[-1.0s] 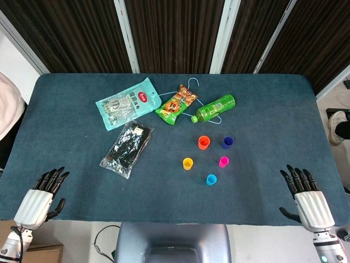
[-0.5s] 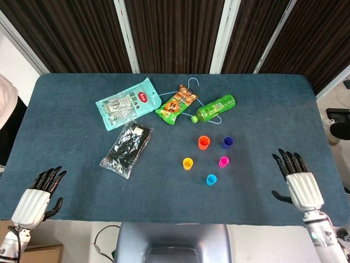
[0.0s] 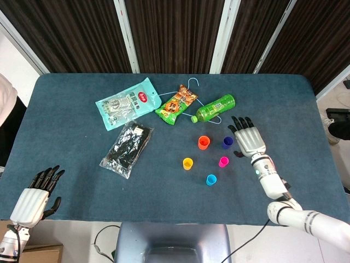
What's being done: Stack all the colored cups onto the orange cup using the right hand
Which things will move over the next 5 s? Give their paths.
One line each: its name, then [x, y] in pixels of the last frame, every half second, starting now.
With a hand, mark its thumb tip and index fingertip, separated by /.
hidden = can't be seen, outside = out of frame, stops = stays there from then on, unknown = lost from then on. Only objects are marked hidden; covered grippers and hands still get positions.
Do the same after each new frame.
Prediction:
dark blue cup: [227, 142] [227, 142] [225, 141] [213, 136] [206, 139] hidden [205, 142] stops
yellow cup: [188, 164] [188, 164] [188, 164] [188, 164] [188, 164] [188, 164] [188, 163] [188, 162] [196, 149] [206, 136] [205, 141]
right hand: [234, 152]/[228, 127] [227, 149]/[223, 131] [224, 146]/[221, 132] [213, 141]/[210, 127] [204, 144]/[200, 129] [199, 155]/[191, 131] [196, 172]/[184, 151] [191, 168]/[183, 152] [196, 155]/[192, 141] [205, 141]/[203, 127] [203, 148]/[199, 131]

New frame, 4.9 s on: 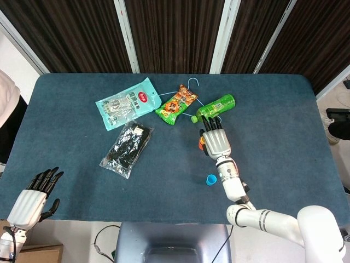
light blue cup: [211, 180] [211, 180] [211, 180] [211, 180] [208, 166] [209, 133] [207, 138] [205, 141] stops
pink cup: hidden hidden [224, 162] [224, 162] hidden [224, 162] [224, 162] [224, 162] [224, 162] [223, 161] [219, 154]
right hand: [203, 145]/[200, 131] [201, 158]/[193, 134] [215, 191]/[201, 171] [212, 185]/[204, 173] [209, 171]/[205, 158] [209, 139]/[207, 125] [209, 144]/[204, 124] [217, 158]/[210, 134] [228, 170]/[220, 152] [225, 167]/[220, 152] [220, 159]/[217, 145]

